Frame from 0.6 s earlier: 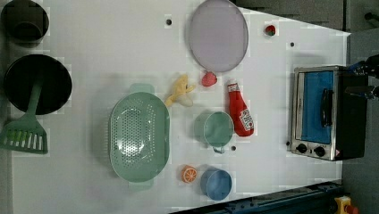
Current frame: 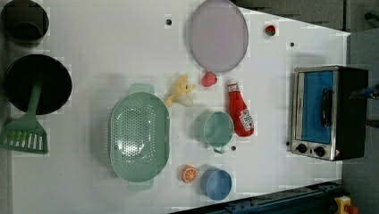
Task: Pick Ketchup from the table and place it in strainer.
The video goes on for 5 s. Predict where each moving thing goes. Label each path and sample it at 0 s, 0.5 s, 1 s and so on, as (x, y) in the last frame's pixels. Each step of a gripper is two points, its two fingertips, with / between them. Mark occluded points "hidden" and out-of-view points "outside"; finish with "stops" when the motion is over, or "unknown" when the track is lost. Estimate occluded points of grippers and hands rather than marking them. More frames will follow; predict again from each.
red plush ketchup bottle: (240, 110) (240, 110) (240, 110) (240, 110) (240, 110) (240, 108) (245, 107) (268, 107) (273, 92) (202, 125) (149, 138)
black two-finger gripper: (350, 96)/(364, 123) (312, 105)/(320, 120) (274, 113)/(276, 118) (251, 118)/(253, 119) (235, 120)/(240, 121) (234, 119)/(242, 120) (238, 118)/(246, 118) (260, 119)/(270, 119) (261, 109)/(275, 111) (191, 142)/(203, 143) (136, 153)/(148, 153)

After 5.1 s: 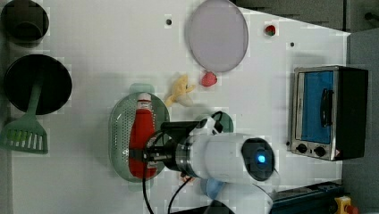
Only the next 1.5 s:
red plush ketchup bottle: (143, 139) (136, 140) stops
black two-finger gripper: (129, 154)/(141, 154) (136, 141)/(145, 142) (177, 127)/(196, 139) (266, 103)/(287, 127)

